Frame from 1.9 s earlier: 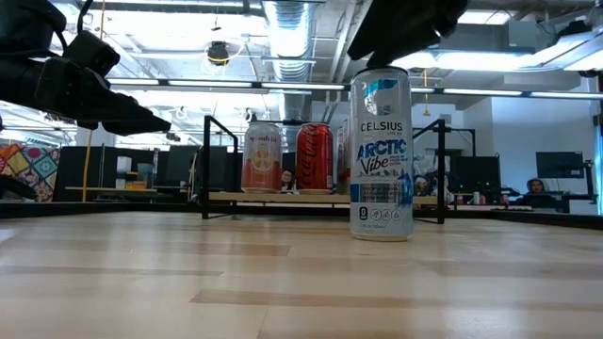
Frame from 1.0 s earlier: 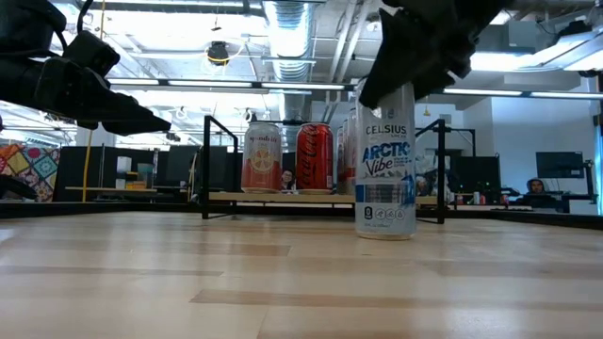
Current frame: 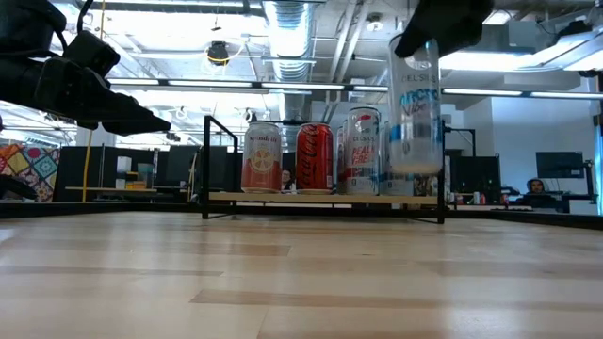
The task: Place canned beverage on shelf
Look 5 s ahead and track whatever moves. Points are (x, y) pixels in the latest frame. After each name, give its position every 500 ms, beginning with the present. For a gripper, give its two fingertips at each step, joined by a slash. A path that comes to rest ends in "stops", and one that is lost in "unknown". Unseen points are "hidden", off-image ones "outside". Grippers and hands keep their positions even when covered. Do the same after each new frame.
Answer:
Celsius Arctic Vibe can: (415, 104) (412, 119) (410, 135) (408, 151) (407, 151) (406, 151) (406, 151) (407, 151) stops
robot's right gripper: (389, 69)/(399, 81) (388, 82)/(395, 89) (394, 105)/(402, 111) (390, 121)/(398, 125) (387, 125)/(396, 128) (387, 125)/(396, 128) (389, 127)/(398, 130) stops

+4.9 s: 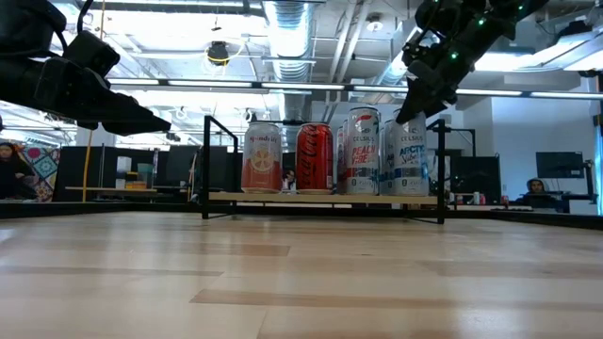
robot's right gripper: (391, 129)/(401, 131) (389, 126)/(401, 129) (380, 65)/(389, 78) (435, 26)/(412, 57) (412, 95)/(410, 99) (440, 115)/(440, 115) (458, 116)/(458, 116) (463, 121)/(461, 123) stops

